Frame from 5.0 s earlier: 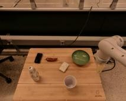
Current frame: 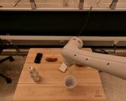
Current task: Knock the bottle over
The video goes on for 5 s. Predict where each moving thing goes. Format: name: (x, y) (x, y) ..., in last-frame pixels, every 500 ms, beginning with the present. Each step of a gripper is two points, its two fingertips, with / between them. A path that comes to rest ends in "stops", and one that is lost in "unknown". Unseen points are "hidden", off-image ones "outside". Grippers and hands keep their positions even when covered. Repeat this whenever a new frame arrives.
robot's right gripper: (70, 73)/(63, 59) (65, 72)/(57, 59) (59, 71)/(51, 58) (55, 68)/(49, 60) (49, 66)/(46, 63) (46, 67)/(43, 64) (42, 67)/(41, 66) (40, 68)/(39, 67) (40, 68)/(40, 67) (41, 68)/(40, 68) (39, 70)/(38, 69)

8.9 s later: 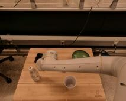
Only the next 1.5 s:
small white patterned bottle: (34, 74) (31, 76) (27, 78) (23, 85)
robot's right gripper: (37, 68)/(36, 67) (32, 70)/(32, 69) (26, 73)/(26, 72) (20, 77)/(19, 77)

